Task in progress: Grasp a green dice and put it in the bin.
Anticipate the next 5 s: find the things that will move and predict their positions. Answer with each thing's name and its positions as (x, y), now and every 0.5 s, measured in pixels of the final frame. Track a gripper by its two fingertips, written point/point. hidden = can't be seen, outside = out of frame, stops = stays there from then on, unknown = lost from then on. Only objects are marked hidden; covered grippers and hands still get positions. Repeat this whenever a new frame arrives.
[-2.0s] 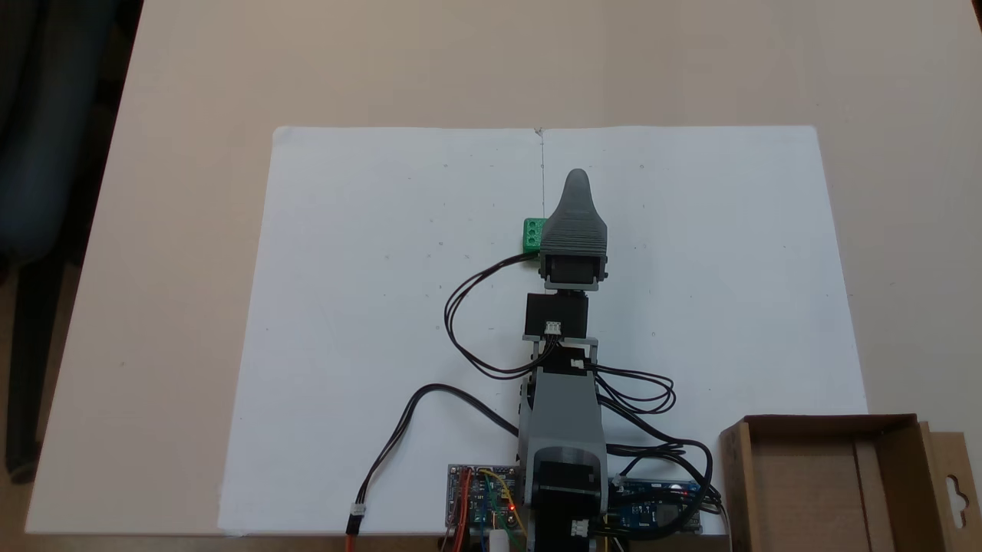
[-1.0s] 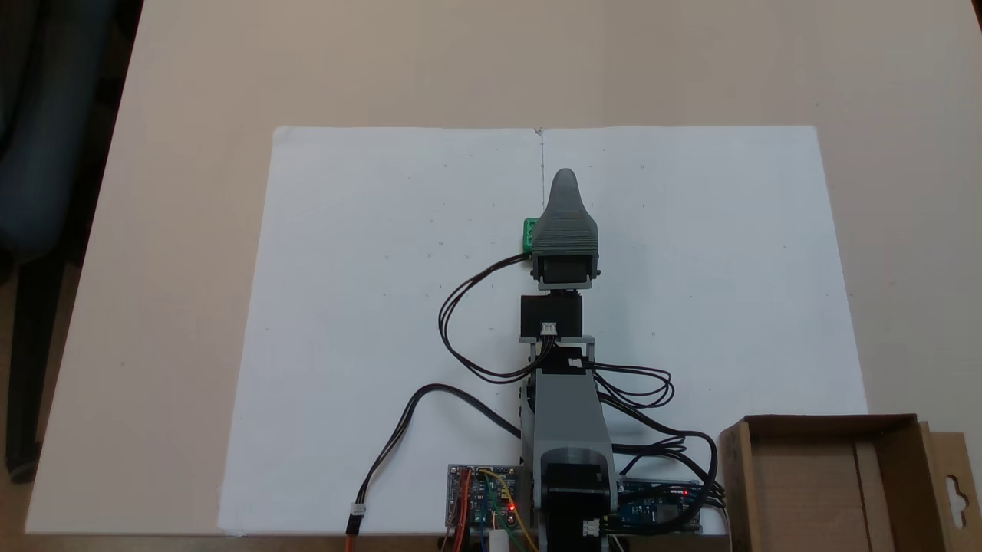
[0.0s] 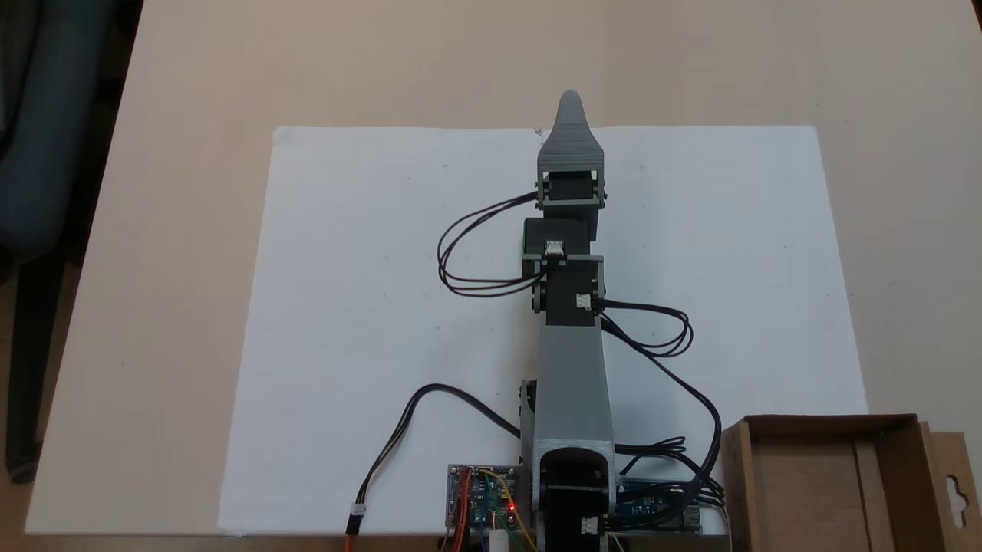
gripper: (573, 79)/(570, 110) (573, 50)/(560, 106) (529, 169)/(526, 229) (600, 137)/(580, 196) (567, 136)/(561, 198) (559, 142)/(555, 206) (548, 133)/(545, 194) (544, 128)/(542, 187) (544, 145)/(542, 200) (544, 140)/(542, 195) (543, 161)/(541, 214)

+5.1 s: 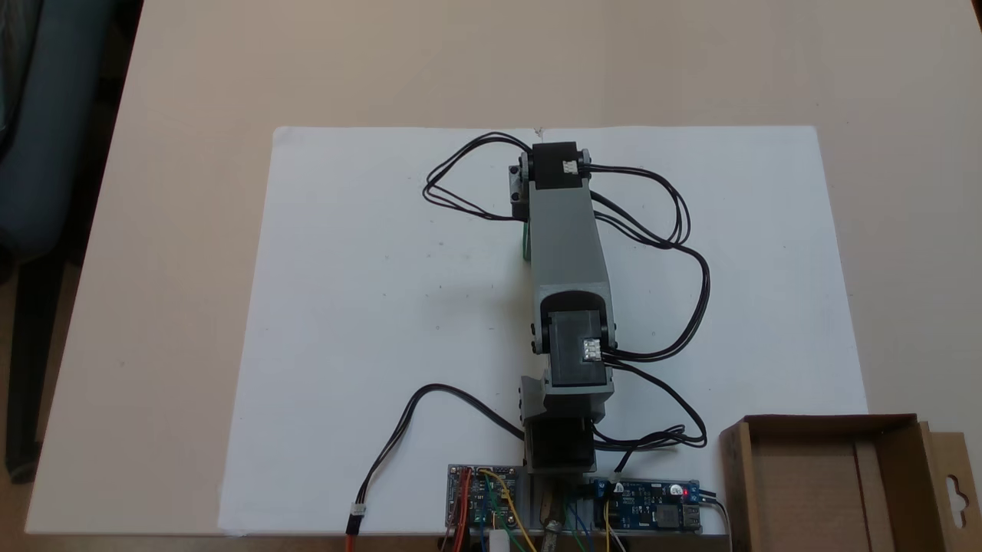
green dice: (543, 239) (543, 239) (543, 239) (543, 239) (543, 239) (543, 239) (543, 239) (544, 231) (542, 212) hidden hidden
gripper: (543, 163)/(541, 216) (545, 156)/(540, 209) (543, 167)/(539, 217) (541, 178)/(538, 227) (538, 175)/(535, 222) (538, 181)/(535, 224) (543, 194)/(540, 226) (543, 198)/(541, 223) (548, 170)/(545, 196) (610, 124)/(601, 152) (808, 198)/(785, 222)

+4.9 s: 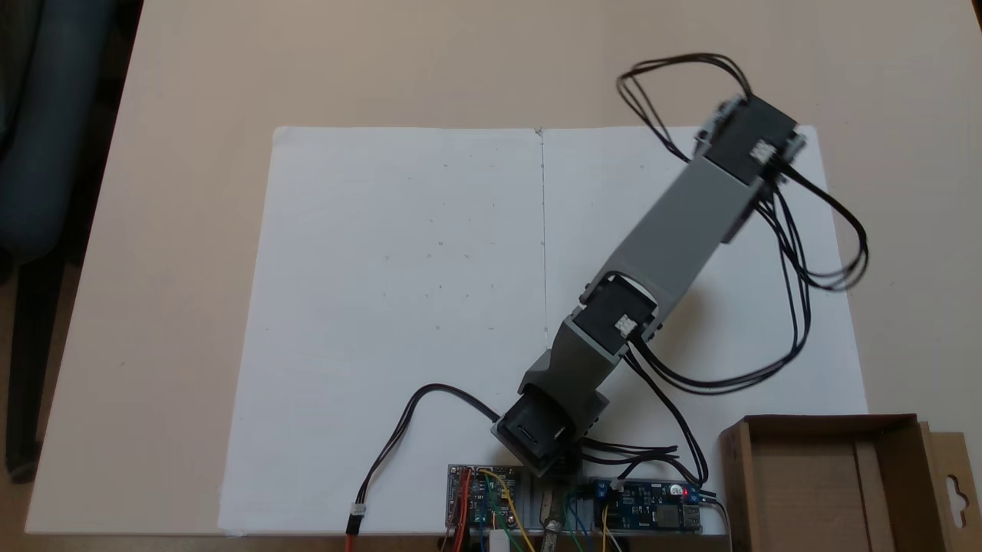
gripper: (757, 156)/(739, 183) (923, 350)/(885, 362) (932, 430)/(894, 435) (947, 464)/(893, 468) (969, 420)/(895, 432) (818, 97)/(775, 152) (603, 13)/(596, 76) (592, 86)/(586, 141) (584, 140)/(579, 188) (577, 112)/(574, 149) (559, 156)/(556, 171)

